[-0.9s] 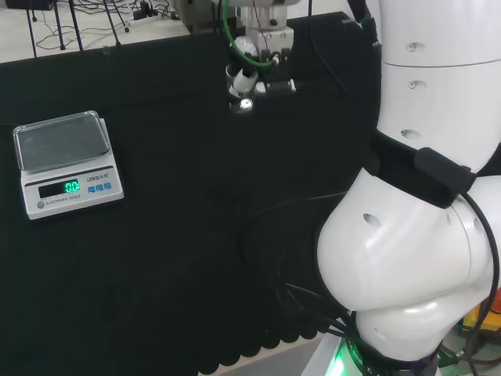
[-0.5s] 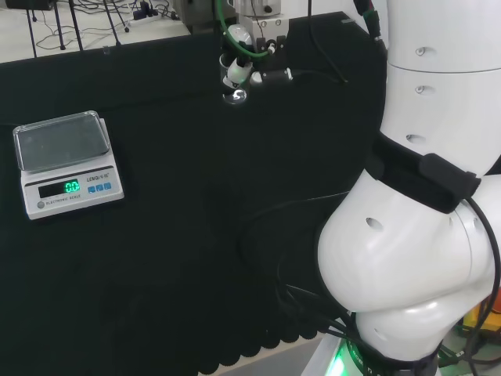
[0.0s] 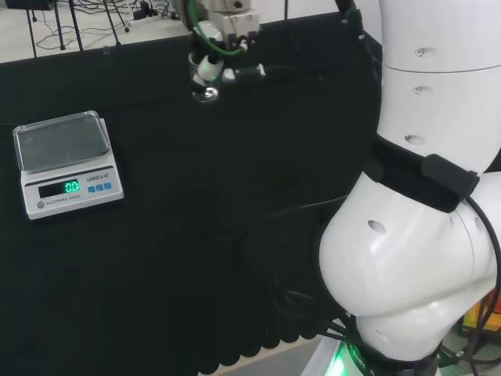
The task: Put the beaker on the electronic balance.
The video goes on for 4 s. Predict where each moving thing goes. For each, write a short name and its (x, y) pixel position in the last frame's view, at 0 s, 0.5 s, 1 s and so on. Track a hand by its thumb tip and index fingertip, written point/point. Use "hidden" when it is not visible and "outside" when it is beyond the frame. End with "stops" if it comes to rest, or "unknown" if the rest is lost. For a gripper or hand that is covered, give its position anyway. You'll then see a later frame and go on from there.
clear glass beaker: (204, 78) (159, 90) (114, 103) (90, 114) (81, 123) (74, 128) stops
white and black robot hand: (198, 85)/(200, 60) (153, 99)/(151, 71) (107, 113)/(102, 83) (83, 124)/(77, 92) (73, 132)/(67, 100) (65, 136)/(60, 105) (63, 136)/(57, 103) (56, 142)/(39, 85) (57, 128)/(41, 71)

